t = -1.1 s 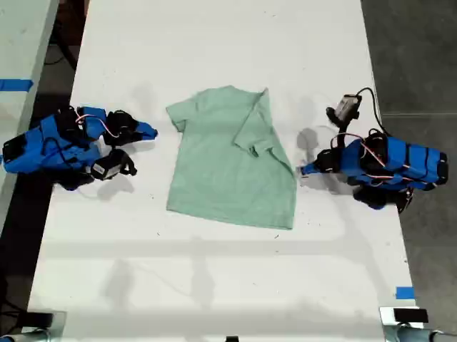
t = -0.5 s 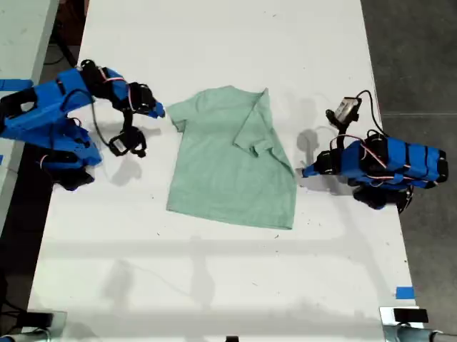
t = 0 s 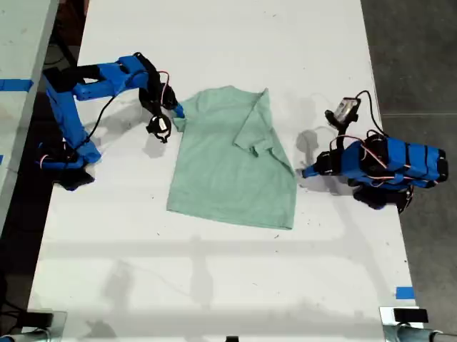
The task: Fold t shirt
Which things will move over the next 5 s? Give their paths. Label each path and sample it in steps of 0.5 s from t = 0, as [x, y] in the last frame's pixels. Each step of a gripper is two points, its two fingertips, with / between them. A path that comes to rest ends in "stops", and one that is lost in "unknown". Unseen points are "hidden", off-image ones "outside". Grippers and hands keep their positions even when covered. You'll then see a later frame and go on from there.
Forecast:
robot's left gripper: [170, 111]/[183, 111] [172, 108]/[173, 108] [194, 100]/[194, 100] [220, 130]/[221, 130] [217, 133]/[229, 140] [179, 113]/[180, 113] [171, 144]/[172, 144] [161, 134]/[161, 134] stops

